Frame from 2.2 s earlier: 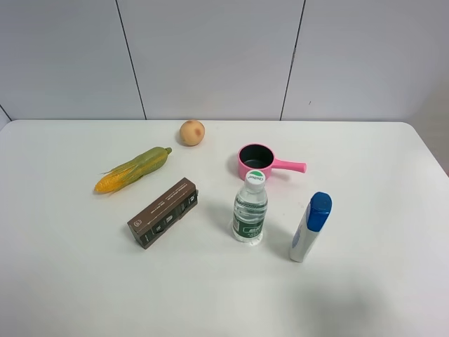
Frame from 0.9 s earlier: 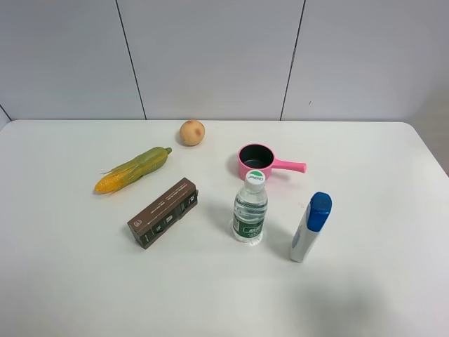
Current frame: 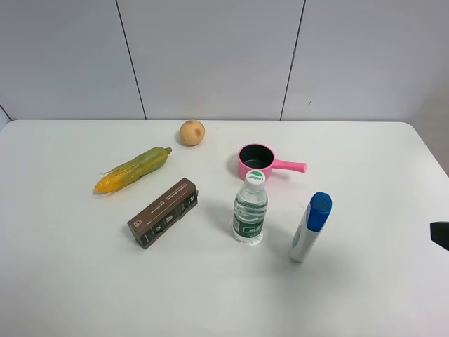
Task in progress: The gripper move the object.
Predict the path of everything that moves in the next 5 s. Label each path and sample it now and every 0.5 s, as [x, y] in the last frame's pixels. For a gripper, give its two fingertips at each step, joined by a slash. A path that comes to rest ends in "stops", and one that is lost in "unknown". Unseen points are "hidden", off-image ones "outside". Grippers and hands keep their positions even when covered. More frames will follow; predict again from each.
black robot gripper: [431, 237]/[448, 235] [407, 245]/[448, 240] [402, 220]/[448, 214] [360, 167]/[409, 159] [274, 156]/[310, 138] [236, 184]/[269, 155] [234, 196]/[267, 164] [236, 207]/[268, 173] [234, 211]/[267, 176] [231, 216]/[265, 181] [229, 218]/[265, 183]

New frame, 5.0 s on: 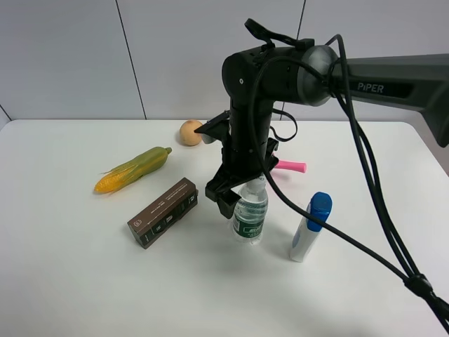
clear water bottle with green label: [250, 209] [250, 209] [251, 207] [257, 180] [262, 152] [289, 148] [316, 143] [339, 142] [346, 154] stops
black robot gripper: [228, 218]/[265, 183] [237, 212]/[259, 189] [239, 210]/[260, 188] [243, 182]/[269, 162] [248, 154]/[279, 136] [275, 146]/[307, 132] [302, 139]/[335, 127] [326, 136]/[359, 126] [334, 148]/[366, 138] stops

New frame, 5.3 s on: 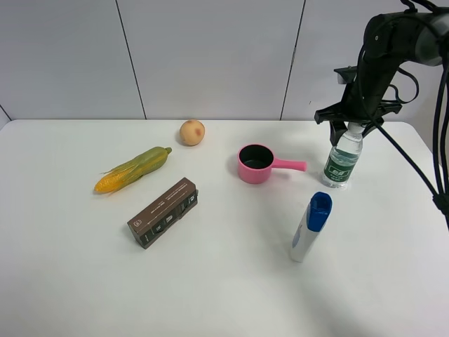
black robot gripper: [333, 146]/[363, 137] [332, 138]/[376, 129] [351, 100]/[405, 91] [408, 47]/[437, 38] outside outside outside outside outside outside outside

